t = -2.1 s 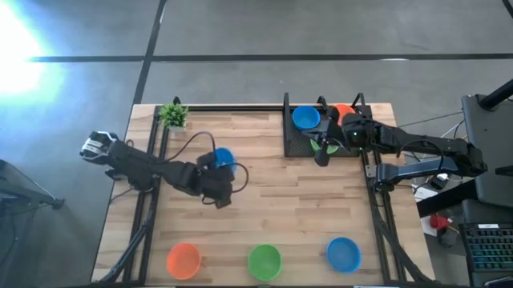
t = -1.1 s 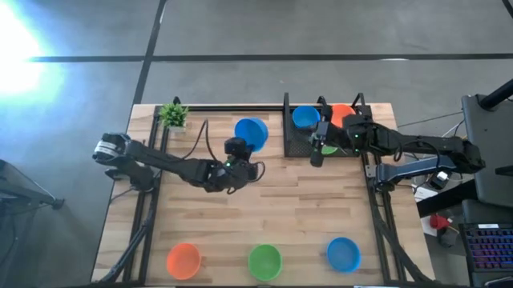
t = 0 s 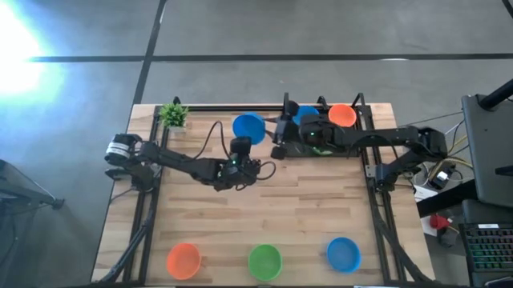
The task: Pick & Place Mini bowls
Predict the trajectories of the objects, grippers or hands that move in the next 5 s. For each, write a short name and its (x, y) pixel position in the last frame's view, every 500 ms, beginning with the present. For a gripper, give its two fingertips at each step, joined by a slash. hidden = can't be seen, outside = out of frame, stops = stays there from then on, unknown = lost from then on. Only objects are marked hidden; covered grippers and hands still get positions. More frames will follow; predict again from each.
blue mini bowl: (249, 129) (247, 126) (248, 127) (249, 128) (252, 128) (266, 113) (285, 99) (305, 94) (311, 99) (308, 107) (307, 111)
robot's right gripper: (261, 128)/(264, 120) (259, 122)/(262, 116) (260, 122)/(262, 117) (262, 118)/(262, 118) (263, 117)/(263, 117) (274, 104)/(274, 104) (292, 89)/(292, 89) (313, 85)/(313, 85) (320, 88)/(320, 88) (314, 98)/(314, 98) (313, 102)/(313, 102)

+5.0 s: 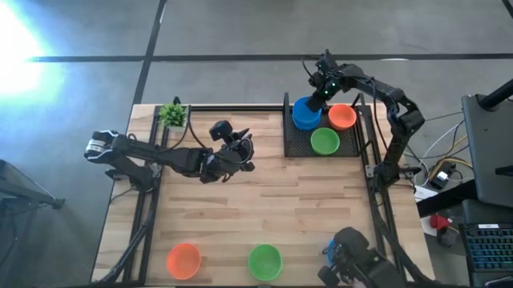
robot's left gripper: (247, 128)/(250, 133) (247, 128)/(250, 133) (247, 129)/(250, 133) (248, 129)/(250, 133) (248, 128)/(250, 133) (247, 128)/(250, 133) (248, 128)/(250, 133) (247, 129)/(250, 133) (249, 133)/(251, 138) (257, 146)/(259, 151) (261, 155)/(262, 160)
robot's right gripper: (313, 102)/(313, 102) (312, 103)/(314, 101) (311, 97)/(313, 95) (313, 101)/(313, 101) (314, 103)/(314, 103) (317, 100)/(317, 100) (317, 108)/(317, 108) (316, 110)/(316, 110) (327, 165)/(327, 165) (336, 202)/(336, 202) (341, 221)/(341, 221)

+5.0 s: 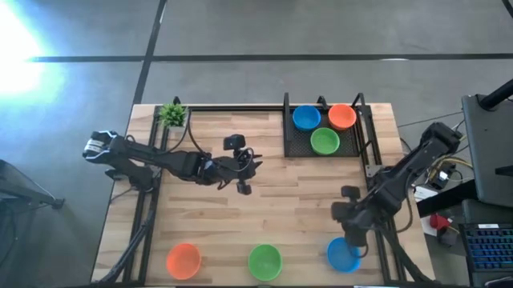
blue mini bowl: (343, 254) (343, 254) (343, 254) (344, 254) (344, 255) (344, 254) (343, 254) (341, 254) (325, 239) (320, 195) (323, 150)
robot's right gripper: (341, 221)/(341, 221) (337, 224)/(337, 224) (338, 229)/(338, 229) (339, 235)/(338, 230) (339, 240)/(337, 233) (340, 241)/(339, 234) (337, 240)/(336, 235) (336, 239)/(336, 239) (323, 231)/(323, 230) (321, 182)/(321, 182) (326, 136)/(326, 136)

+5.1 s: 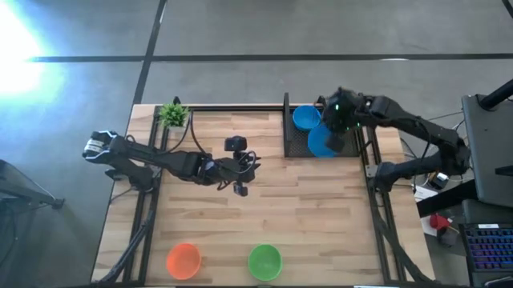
blue mini bowl: (324, 142) (315, 122) (310, 114) (310, 115) (309, 117) stops
robot's left gripper: (259, 157)/(260, 162) (259, 157)/(259, 162) (258, 157)/(259, 163) (258, 157)/(259, 163) (258, 157)/(259, 163) (258, 157)/(259, 163) (258, 157)/(258, 162) (257, 157)/(257, 162) (255, 171)/(255, 177) (254, 200)/(254, 205) (257, 229)/(257, 234)
robot's right gripper: (328, 129)/(328, 129) (318, 106)/(318, 106) (312, 104)/(312, 103) (312, 105)/(312, 105) (308, 105)/(309, 102) (311, 98)/(311, 98) (310, 102)/(310, 102) (310, 99)/(310, 99) (312, 97)/(312, 97) (313, 139)/(313, 139) (313, 169)/(313, 169)

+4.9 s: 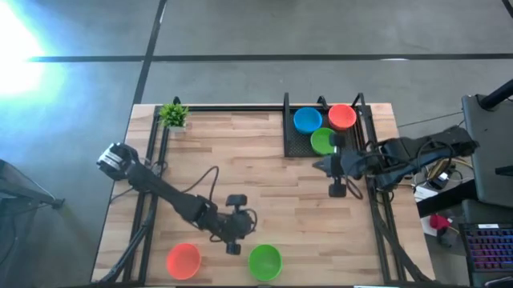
green mini bowl: (265, 262) (265, 262) (265, 262) (263, 260) (258, 258) (269, 234) (274, 194) (277, 170) stops
robot's left gripper: (256, 224)/(256, 229) (262, 244)/(261, 250) (262, 243)/(261, 249) (259, 243)/(259, 248) (257, 242)/(257, 244) (268, 218)/(268, 218) (266, 173)/(266, 173) (266, 162)/(266, 162) (266, 162)/(266, 162) (269, 164)/(269, 164) (271, 165)/(272, 165)
robot's right gripper: (314, 166)/(314, 165) (313, 172)/(313, 172) (313, 172)/(313, 172) (313, 172)/(313, 172) (313, 172)/(313, 172) (313, 173)/(313, 173) (312, 180)/(312, 180) (306, 181)/(305, 177) (289, 173)/(290, 165) (287, 167)/(288, 160) (287, 156)/(287, 155)

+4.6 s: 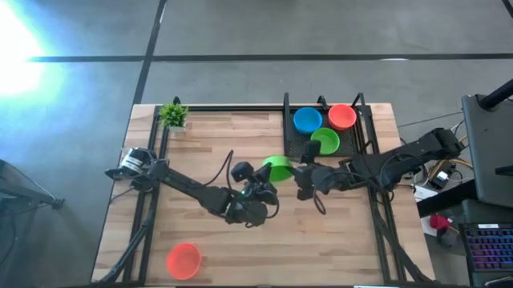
green mini bowl: (277, 170) (277, 168) (285, 152) (308, 137) (325, 134) (325, 135) (325, 138) stops
robot's left gripper: (270, 165)/(270, 165) (272, 164)/(272, 165) (270, 161)/(273, 164) (269, 158)/(272, 162) (270, 155)/(273, 159) (270, 154)/(274, 158) (270, 153)/(273, 157) stops
robot's right gripper: (287, 165)/(288, 158) (287, 156)/(287, 155) (290, 142)/(290, 142) (314, 123)/(314, 123) (333, 123)/(333, 123) (334, 125)/(334, 125) (334, 129)/(334, 129) (332, 128)/(333, 127) (331, 129)/(334, 125) (330, 122)/(331, 121) (330, 125)/(330, 125)

